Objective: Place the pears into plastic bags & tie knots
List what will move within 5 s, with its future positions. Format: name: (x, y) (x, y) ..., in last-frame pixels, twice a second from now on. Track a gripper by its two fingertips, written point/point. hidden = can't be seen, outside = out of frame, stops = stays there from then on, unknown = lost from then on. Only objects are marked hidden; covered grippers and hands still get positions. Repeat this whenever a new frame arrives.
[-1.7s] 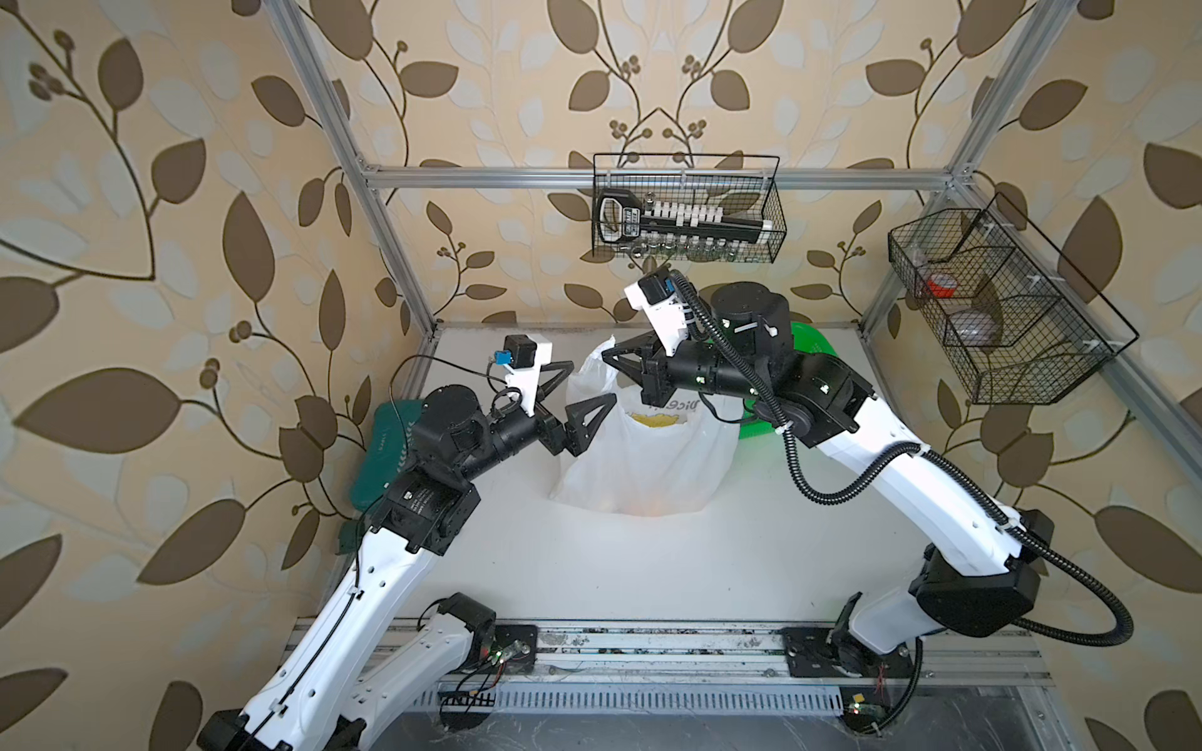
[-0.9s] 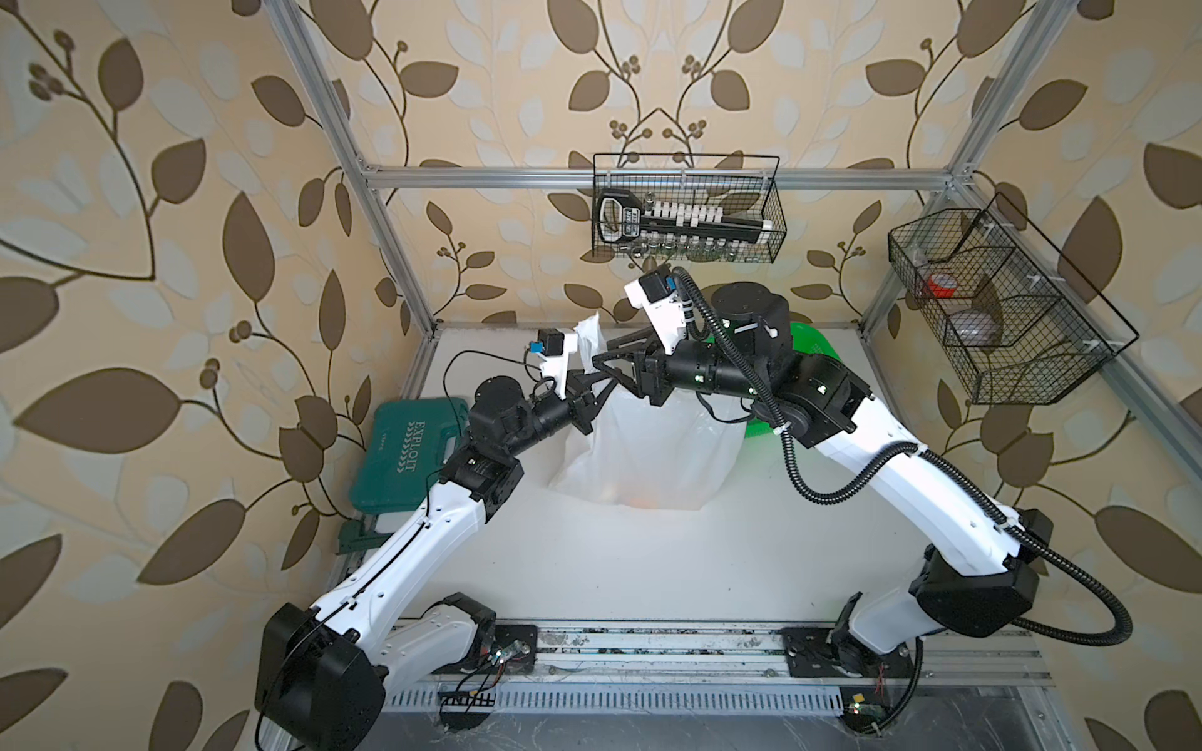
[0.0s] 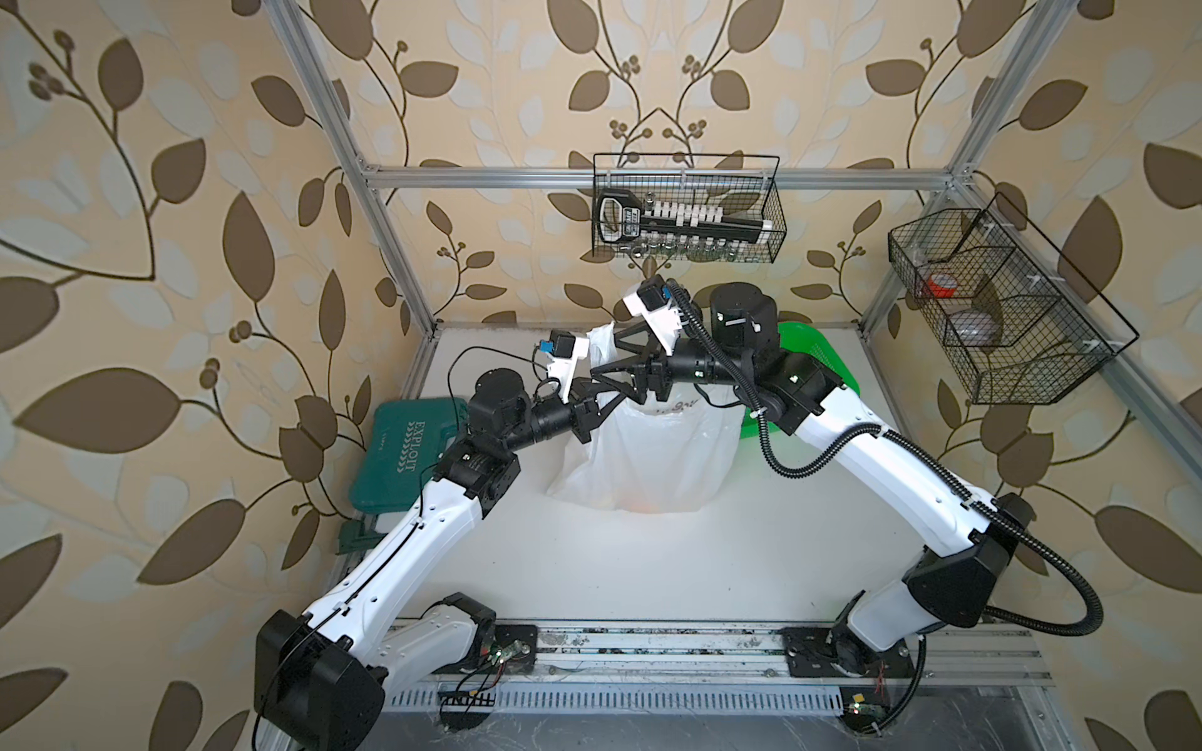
white plastic bag with pears: (648, 434) (651, 432) (658, 430) (649, 431) (643, 433) (641, 435) (642, 436) (656, 437) (672, 447) (668, 457) (667, 462)
robot's left gripper: (629, 388)/(629, 388) (626, 383)/(636, 392) (632, 371)/(643, 379) (638, 380)/(638, 380) (632, 394)/(632, 394) (632, 397)/(632, 397) (632, 397)/(632, 397) (628, 400)/(629, 400) (627, 414)/(627, 414) (637, 416)/(637, 416) (638, 421)/(638, 421)
robot's right gripper: (593, 372)/(609, 341) (612, 337)/(612, 336) (611, 336)/(612, 335) (639, 331)/(656, 309) (732, 402)/(763, 385) (708, 395)/(735, 380) (679, 381)/(703, 365) (713, 364)/(714, 364) (717, 392)/(718, 391) (694, 431)/(696, 428) (694, 424)/(704, 412)

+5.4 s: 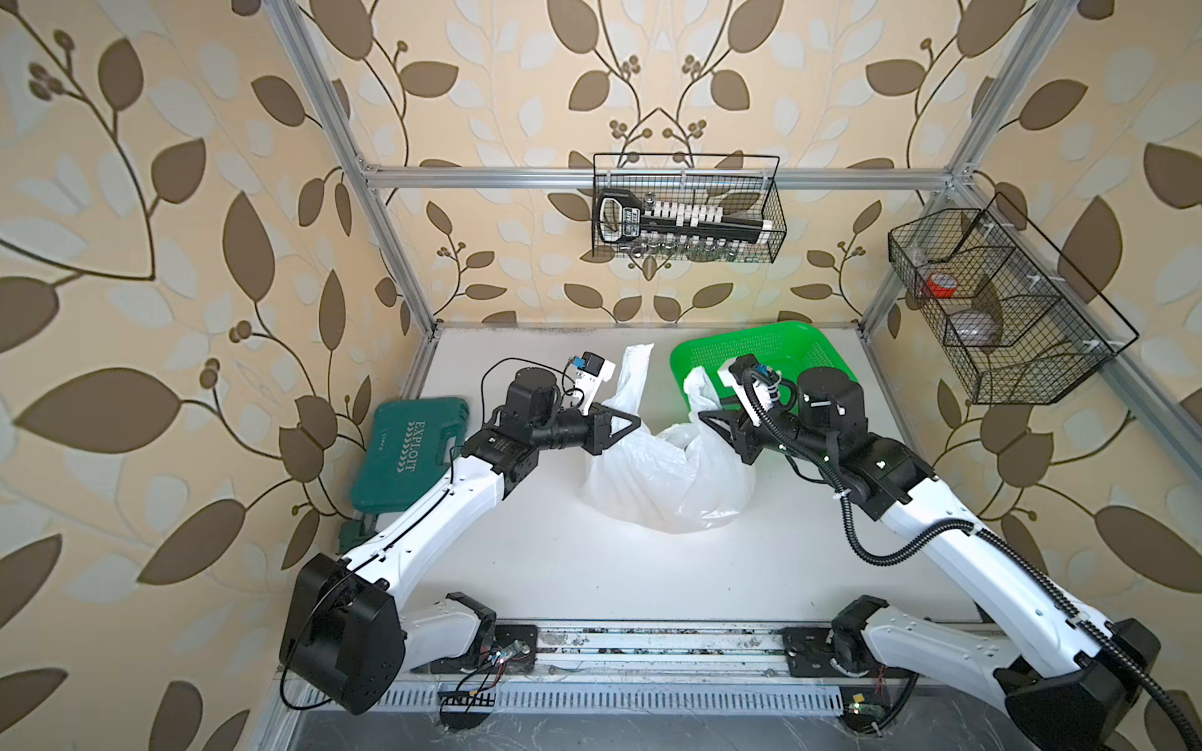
robot's left gripper: (639, 422)/(639, 422) (641, 422)/(641, 422) (647, 432)/(647, 433) (649, 439)/(649, 439) (642, 440)/(652, 450) (643, 434)/(654, 446) (646, 432)/(653, 438) (642, 426)/(651, 434) (647, 427)/(647, 427) stops
robot's right gripper: (700, 415)/(707, 406) (693, 414)/(694, 412) (661, 444)/(661, 442) (664, 435)/(665, 434) (668, 426)/(668, 425) (661, 433)/(661, 431) (664, 431)/(665, 430) (666, 430)/(666, 428) (669, 427)/(669, 426) (674, 410)/(675, 409) (707, 387)/(740, 361)

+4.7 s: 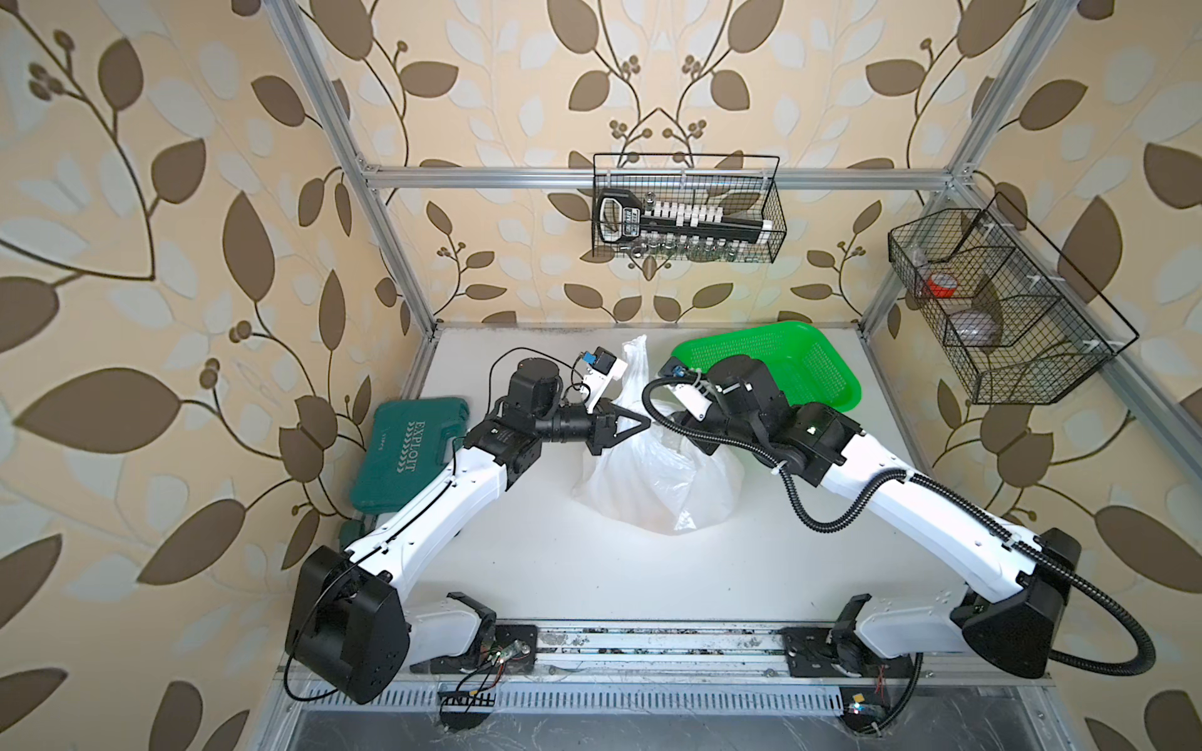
robot's right gripper: (674, 415)/(690, 395) (693, 365)/(723, 341) (650, 361)/(671, 343) (634, 345)/(638, 340) (667, 364)/(668, 364) (677, 432)/(678, 431) (678, 440)/(679, 439) (678, 438)/(679, 437) (679, 439)/(679, 439) (679, 440)/(679, 439) (688, 428)/(705, 420)

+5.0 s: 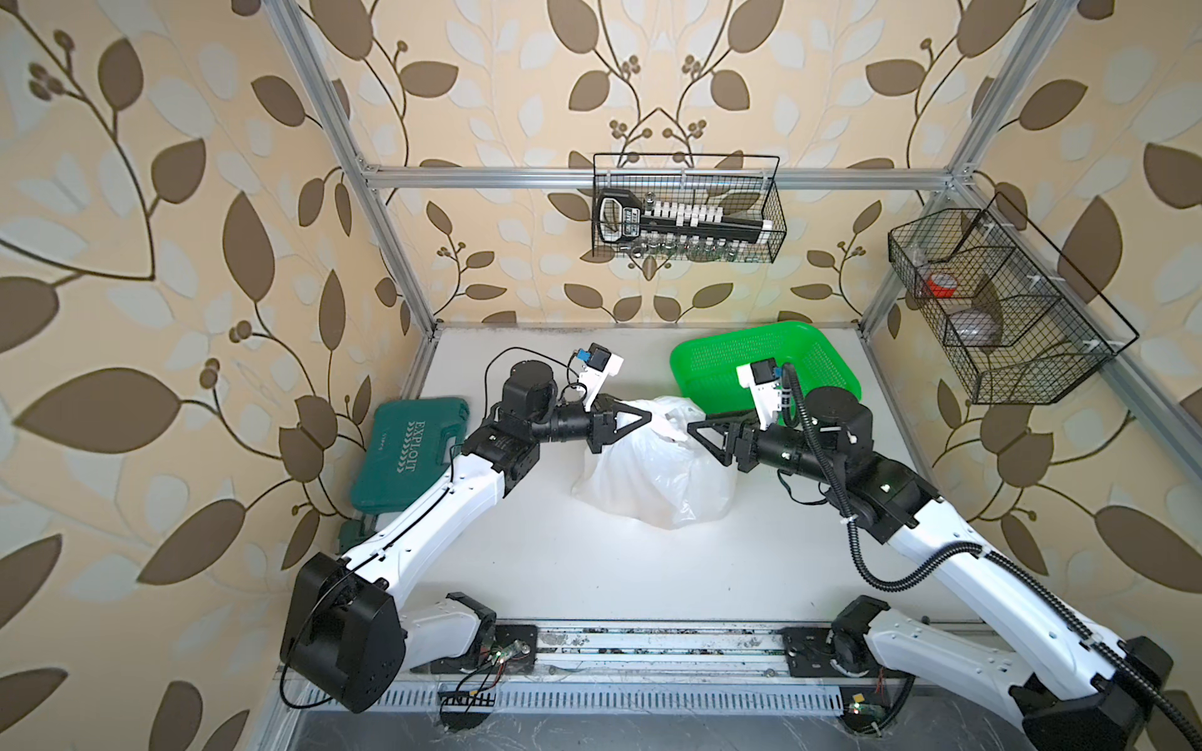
white plastic bag with pears: (655, 462) (655, 462) (655, 462) (654, 463) (654, 466) (654, 470) (653, 471) (653, 468) (664, 469) (674, 474) (679, 476)
robot's left gripper: (649, 416)/(650, 416) (649, 414)/(650, 414) (650, 415)/(650, 415) (652, 419)/(652, 419) (656, 423)/(656, 424) (660, 434)/(660, 434) (658, 436)/(658, 436) (658, 436)/(662, 443) (618, 417)/(639, 444) (635, 411)/(657, 427) (648, 405)/(667, 418)
robot's right gripper: (688, 428)/(705, 420) (662, 430)/(679, 428) (647, 425)/(664, 426) (637, 417)/(652, 420) (636, 398)/(643, 404) (631, 403)/(635, 410) (636, 408)/(637, 411) (644, 410)/(644, 411) (673, 410)/(673, 409) (680, 420)/(680, 420) (680, 421)/(676, 415)

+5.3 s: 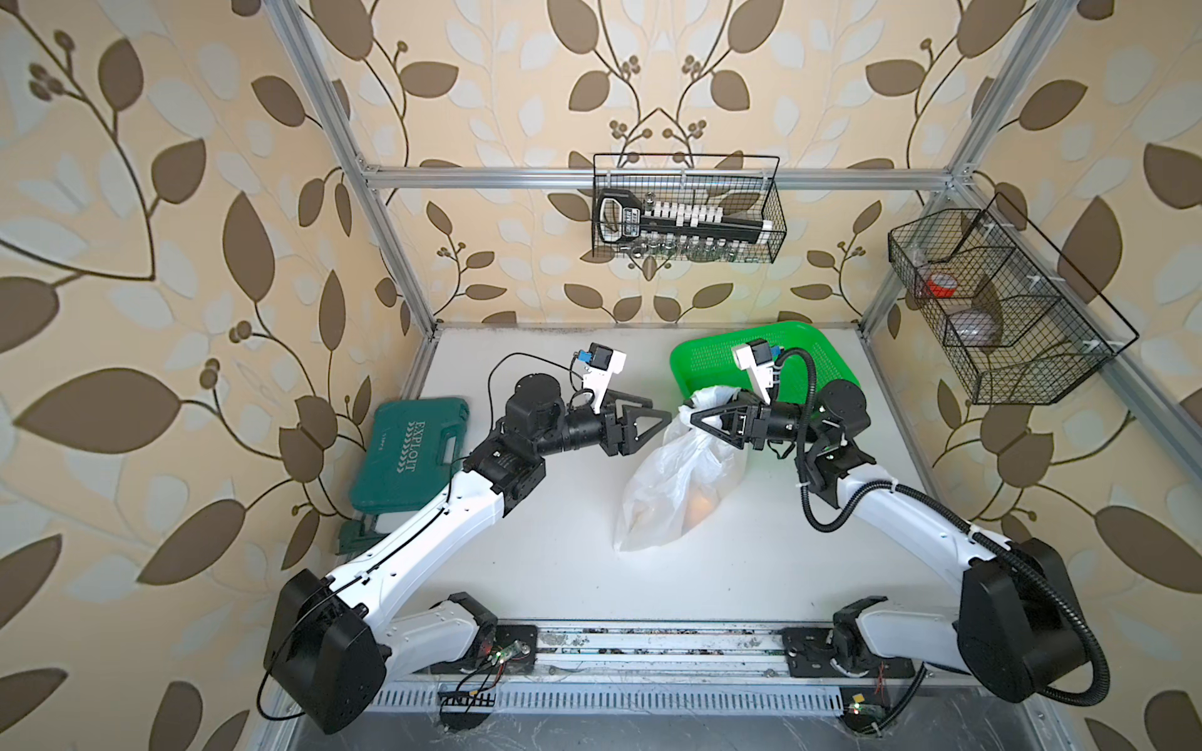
robot's left gripper: (653, 405)/(670, 417) (669, 413)/(683, 421) (684, 409)/(692, 413) (692, 413)/(693, 413) stops
robot's right gripper: (691, 417)/(684, 405) (691, 415)/(685, 404) (692, 414)/(686, 403) (694, 412)/(689, 401) (708, 408)/(709, 401) (706, 408)/(711, 407) (713, 409)/(724, 410) (737, 425)/(744, 424) (720, 440)/(728, 439) (702, 438)/(709, 436) (718, 439)/(729, 437)

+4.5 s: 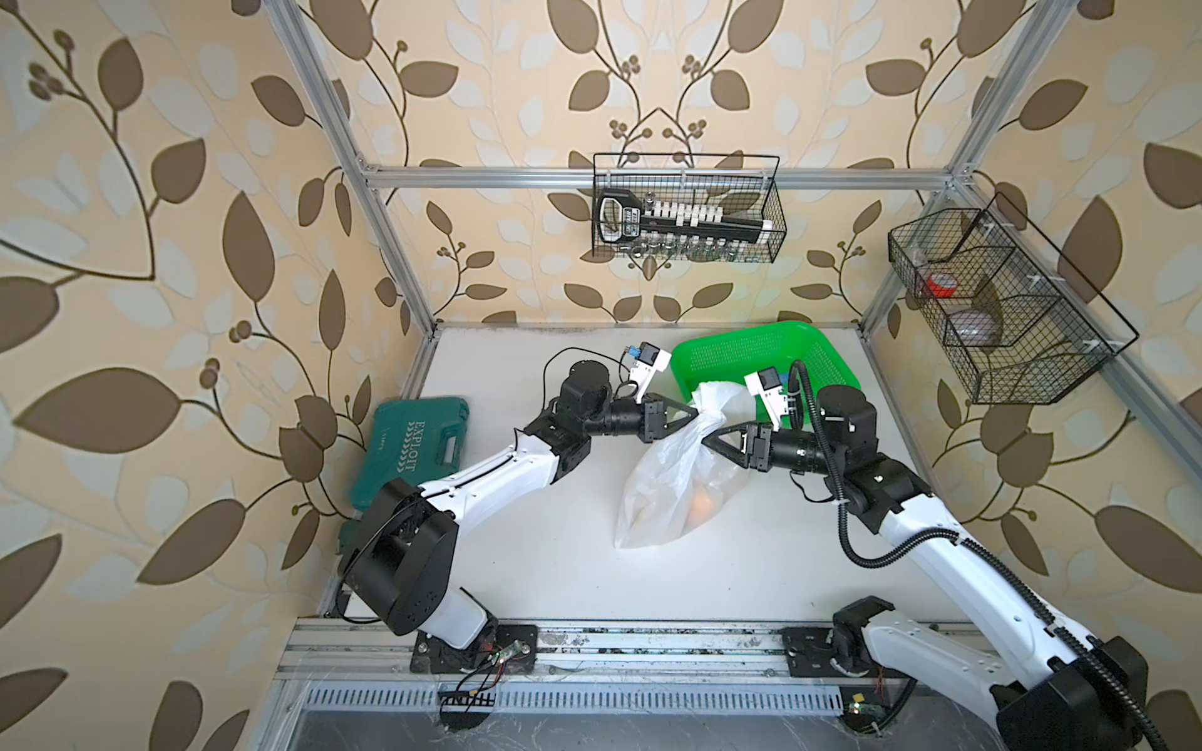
robot's left gripper: (699, 415)/(699, 415) (700, 416)/(700, 416) (700, 413)/(700, 414) (700, 413)/(700, 414) (700, 413)/(700, 413) (702, 415)/(703, 415) (703, 416)/(703, 416) (703, 417)/(704, 417) (703, 414)/(703, 414) (680, 397)/(680, 397) (677, 405)/(677, 405)
robot's right gripper: (702, 438)/(709, 436) (718, 439)/(729, 437) (714, 449)/(727, 446) (701, 440)/(716, 436) (714, 438)/(714, 437) (712, 447)/(723, 444) (692, 435)/(704, 432) (684, 429)/(692, 427) (692, 432)/(692, 432) (730, 452)/(731, 452) (752, 450)/(753, 450)

